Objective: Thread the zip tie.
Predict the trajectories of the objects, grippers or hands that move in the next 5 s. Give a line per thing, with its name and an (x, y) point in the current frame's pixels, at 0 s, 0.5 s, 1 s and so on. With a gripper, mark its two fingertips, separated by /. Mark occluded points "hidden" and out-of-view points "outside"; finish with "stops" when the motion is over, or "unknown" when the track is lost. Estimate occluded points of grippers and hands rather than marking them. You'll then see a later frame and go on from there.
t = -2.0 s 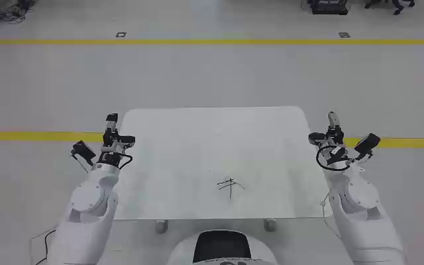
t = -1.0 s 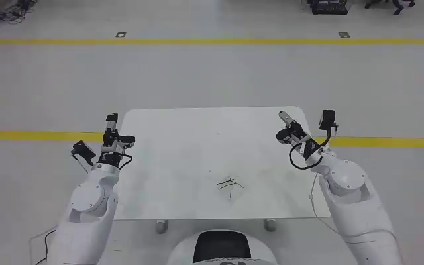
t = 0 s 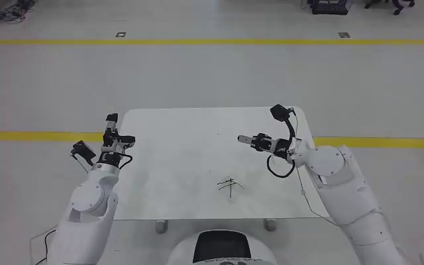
robot's right gripper: (237, 138)/(256, 141) (223, 171)/(249, 159) (223, 173)/(249, 160) (223, 183)/(249, 165) (226, 193)/(253, 174) (225, 191)/(253, 172) (223, 189)/(252, 172) (224, 190)/(254, 175) (222, 192)/(253, 178) (219, 191)/(249, 177) (221, 191)/(247, 179)

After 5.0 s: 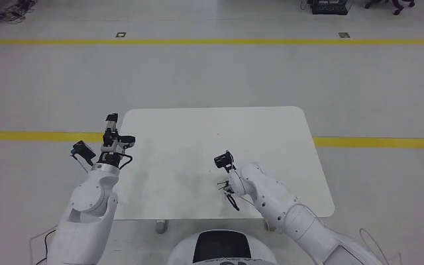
black zip tie: (229, 189) (226, 189) (224, 189) (223, 189) (222, 190) (221, 190) (221, 190) (222, 190) (224, 190) (226, 189) (227, 187)
robot's right gripper: (221, 191)/(247, 179) (222, 189)/(238, 181) (224, 188)/(235, 183) (225, 189)/(234, 185) (228, 190)/(233, 187) (228, 189)/(233, 187) (230, 189)/(233, 188) (231, 188)/(232, 187) (233, 188)/(234, 188) (231, 187)/(231, 187) (230, 187)/(230, 187)

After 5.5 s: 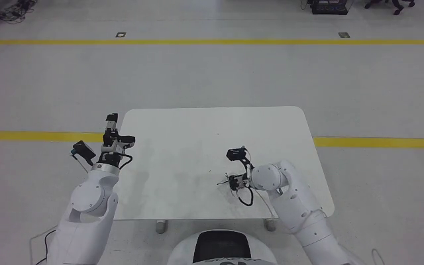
black zip tie: (229, 184) (230, 183) (231, 183) (232, 181) (233, 174) (234, 167) (236, 160) (237, 156) (236, 155) (233, 155) (229, 156)
robot's left gripper: (129, 138)/(113, 115) (129, 138)/(113, 115) (129, 138)/(113, 115) (136, 133)/(125, 111) (154, 132)/(158, 117) (177, 141)/(199, 141) (191, 150)/(221, 168) (201, 152)/(226, 183) (210, 153)/(228, 189) (220, 153)/(228, 191) (225, 153)/(232, 191)
robot's right gripper: (228, 183)/(228, 183) (232, 183)/(232, 183) (231, 184)/(231, 184) (232, 177)/(232, 177) (234, 172)/(234, 172) (234, 165)/(235, 165) (236, 157)/(236, 157) (237, 155)/(237, 155) (237, 153)/(237, 153) (232, 154)/(232, 154) (228, 155)/(229, 155)

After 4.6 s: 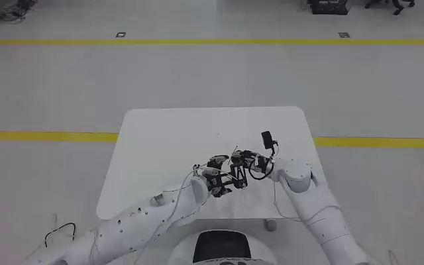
black zip tie: (232, 155) (228, 156) (227, 157) (227, 157) (228, 157) (228, 158) (227, 158) (227, 158) (220, 159) (214, 158) (214, 157)
robot's left gripper: (221, 153)/(228, 191) (224, 151)/(233, 187) (222, 151)/(230, 186) (221, 147)/(228, 181) (223, 152)/(227, 172) (225, 156)/(228, 169) (225, 158)/(226, 164) (225, 161)/(225, 161) (220, 158)/(220, 158) (213, 158)/(213, 158) (212, 157)/(212, 157)
robot's right gripper: (232, 154)/(232, 154) (228, 154)/(229, 155) (228, 155)/(228, 155) (228, 155)/(228, 155) (229, 155)/(229, 155) (228, 156)/(228, 156) (228, 156)/(228, 156) (227, 157)/(227, 157) (228, 150)/(230, 163) (231, 145)/(235, 165) (236, 146)/(240, 161)

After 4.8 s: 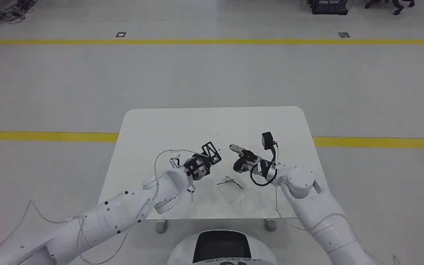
black zip tie: (212, 156) (217, 159) (220, 160) (223, 161) (225, 163) (225, 165) (226, 167) (226, 169) stops
robot's left gripper: (211, 156)/(212, 156) (214, 159)/(214, 160) (212, 162)/(213, 162) (217, 163)/(217, 163) (219, 162)/(219, 162) (217, 170)/(217, 170) (216, 169)/(216, 169) (217, 170)/(217, 170) stops
robot's right gripper: (231, 144)/(236, 164) (239, 156)/(240, 168) (238, 159)/(239, 170) (251, 160)/(242, 175) (248, 161)/(240, 175) (250, 158)/(240, 174) (248, 159)/(240, 174) (245, 160)/(238, 172) (242, 163)/(237, 171) (239, 165)/(236, 170) (238, 167)/(237, 170)

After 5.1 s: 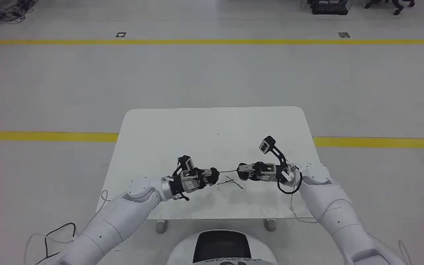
robot's left gripper: (218, 173)/(218, 172) (218, 173)/(218, 172) (218, 182)/(212, 160) (224, 189)/(225, 166) (223, 186)/(227, 164) (223, 184)/(227, 163) (223, 184)/(227, 162) (223, 184)/(227, 162) (226, 181)/(229, 165) (229, 177)/(230, 171) (230, 175)/(230, 174)
robot's right gripper: (238, 168)/(237, 170) (237, 169)/(237, 169) (237, 168)/(237, 169) (239, 169)/(239, 169) (238, 169)/(238, 169) (236, 170)/(236, 170) (234, 172)/(234, 173) (235, 170)/(235, 170) (233, 173)/(233, 173) stops

